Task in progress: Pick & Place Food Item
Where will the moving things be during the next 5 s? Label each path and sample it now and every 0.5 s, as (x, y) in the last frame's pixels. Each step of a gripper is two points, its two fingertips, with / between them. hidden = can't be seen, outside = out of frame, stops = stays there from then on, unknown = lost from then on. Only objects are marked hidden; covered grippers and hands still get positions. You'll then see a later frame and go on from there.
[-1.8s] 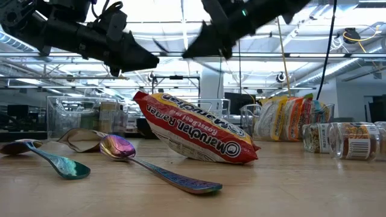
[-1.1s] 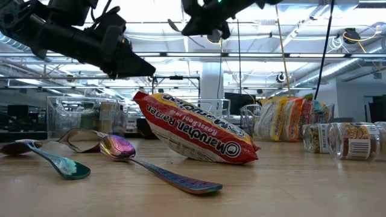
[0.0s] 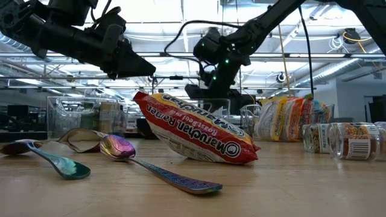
robot's left gripper: (155, 73)/(157, 70) (155, 73)/(157, 70) (155, 73)/(157, 70) (155, 73)/(157, 70) (153, 77)/(155, 74) (154, 78)/(156, 76) (164, 59)/(166, 54) (166, 54)/(166, 47) (150, 79)/(148, 71) (111, 118)/(116, 108) (65, 117)/(73, 108)
robot's right gripper: (207, 112)/(207, 112) (212, 123)/(212, 123) (212, 124)/(213, 124) (209, 122)/(212, 122) (193, 93)/(196, 93) (194, 93)/(195, 92) (221, 52)/(221, 55) (248, 32)/(243, 38) (234, 59)/(230, 65) (242, 78)/(236, 84) (248, 71)/(240, 78)

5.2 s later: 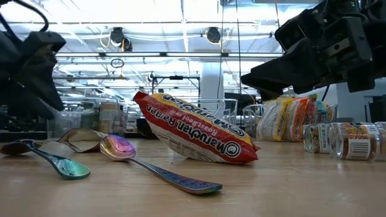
robot's left gripper: (54, 119)/(63, 110) (51, 138)/(62, 129) (57, 146)/(79, 127) (75, 145)/(98, 123) (83, 153)/(106, 130) (85, 152)/(98, 140) (87, 153)/(94, 148) (88, 153)/(95, 148) (92, 151)/(98, 146) (94, 150)/(102, 143) (95, 150)/(109, 136)
robot's right gripper: (248, 71)/(240, 78) (244, 73)/(237, 79) (243, 83)/(237, 88) stops

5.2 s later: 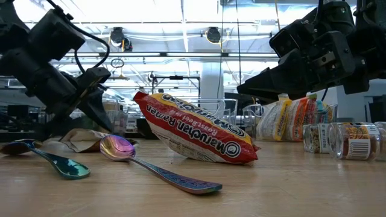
brown snack packet: (84, 140) (93, 140) (101, 140) (109, 139) (118, 109) (127, 78) (139, 59) (152, 50) (160, 50) (163, 58) (164, 68)
robot's left gripper: (98, 146)/(111, 134) (99, 160)/(109, 151) (105, 157)/(106, 157) (132, 136)/(132, 136) (140, 88)/(140, 88) (135, 51)/(135, 51) (145, 35)/(145, 35) (161, 29)/(161, 29) (169, 26)/(169, 26) (171, 26)/(172, 22) (177, 18)/(177, 5)
robot's right gripper: (243, 82)/(237, 88) (243, 83)/(237, 88) (243, 82)/(237, 88) (243, 82)/(237, 88) (243, 82)/(236, 88) (223, 65)/(219, 71) (181, 32)/(183, 44) (182, 24)/(183, 39) (182, 36)/(183, 43) (182, 45)/(182, 45) (184, 58)/(184, 58)

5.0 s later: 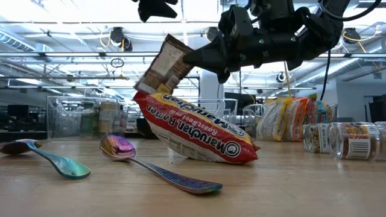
brown snack packet: (164, 68) (168, 74) (166, 73) (161, 67) (142, 52) (115, 48) (90, 63) (78, 72) (74, 81) (82, 94) (87, 110)
robot's left gripper: (177, 18)/(177, 5) (191, 60)/(191, 48) (181, 63)/(181, 56) (178, 58)/(178, 58) (151, 25)/(151, 25) (113, 40)/(113, 40) (92, 48)/(92, 48) (73, 59)/(73, 59) (78, 67)/(78, 67) (88, 77)/(88, 77) (91, 101)/(91, 101)
robot's right gripper: (184, 58)/(184, 58) (185, 64)/(185, 64) (185, 62)/(185, 62) (185, 60)/(185, 61) (186, 60)/(185, 68) stops

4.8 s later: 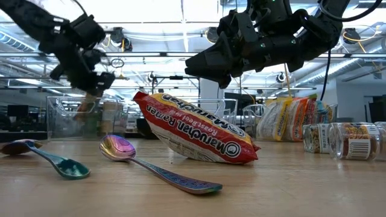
brown snack packet: (87, 107) (85, 115) (84, 120) stops
robot's left gripper: (97, 94)/(97, 94) (89, 102)/(89, 102) (87, 103)/(88, 103) (84, 103)/(91, 104) (97, 85)/(105, 83) (128, 52)/(130, 45) (135, 44)/(131, 35) (146, 46)/(140, 40) (156, 53)/(149, 45) (155, 38)/(147, 27) (150, 31)/(141, 18)
robot's right gripper: (186, 62)/(186, 69) (186, 65)/(186, 71) (186, 67)/(187, 73) (186, 66)/(187, 73) (186, 68)/(187, 72) (188, 77)/(188, 79) (187, 74)/(188, 77) (192, 97)/(193, 98) (206, 129)/(206, 129) (214, 148)/(214, 147) (210, 136)/(210, 136)

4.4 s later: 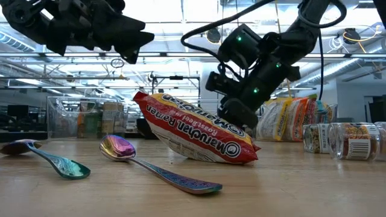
metal spoon: hidden hidden hidden (221, 27) (209, 17) (190, 39) (192, 55) (195, 61) (197, 82) hidden hidden
robot's left gripper: (154, 37)/(145, 27) (151, 31)/(141, 18) (148, 44)/(140, 33) (151, 38)/(144, 26) (159, 14)/(157, 4) (162, 22)/(161, 12) (161, 23)/(158, 12) (162, 23)/(159, 13) stops
robot's right gripper: (211, 146)/(212, 144) (210, 142)/(210, 142) (213, 82)/(213, 82) (214, 26)/(214, 26) (209, 14)/(209, 14) (189, 37)/(189, 37) (191, 55)/(191, 55) (194, 58)/(194, 58) (200, 78)/(200, 78) (205, 114)/(205, 114) (207, 120)/(207, 120)

